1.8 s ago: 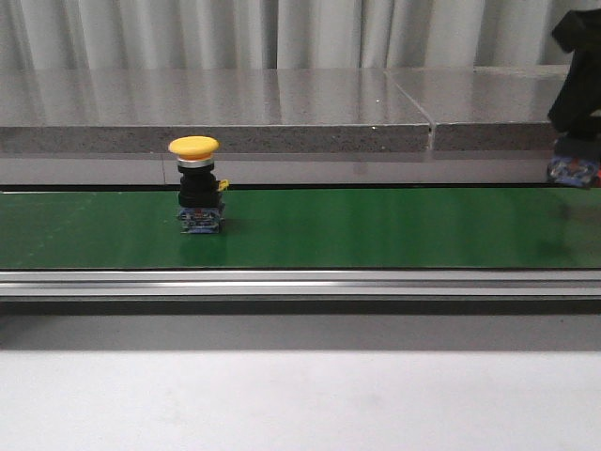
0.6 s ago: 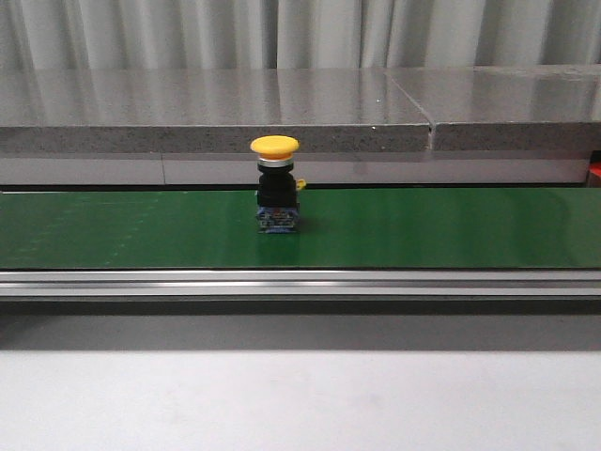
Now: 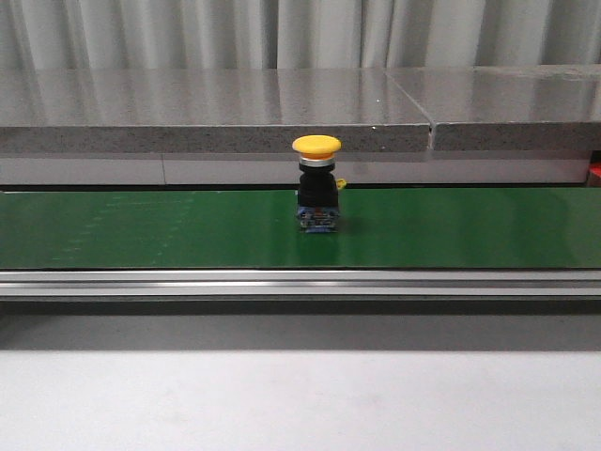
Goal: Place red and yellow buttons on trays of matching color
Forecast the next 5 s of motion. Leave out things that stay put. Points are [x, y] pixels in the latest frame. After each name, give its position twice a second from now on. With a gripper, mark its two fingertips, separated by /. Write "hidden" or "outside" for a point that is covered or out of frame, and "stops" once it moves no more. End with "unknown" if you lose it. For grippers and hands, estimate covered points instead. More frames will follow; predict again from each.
yellow push button: [318, 184] [352, 184] [384, 184] [418, 183] [451, 183] [485, 183] [511, 182] [532, 181] hidden hidden hidden
robot's right gripper: outside outside outside outside outside [583, 88]/outside [505, 163]/[555, 164] [504, 183]/[536, 183] outside outside outside

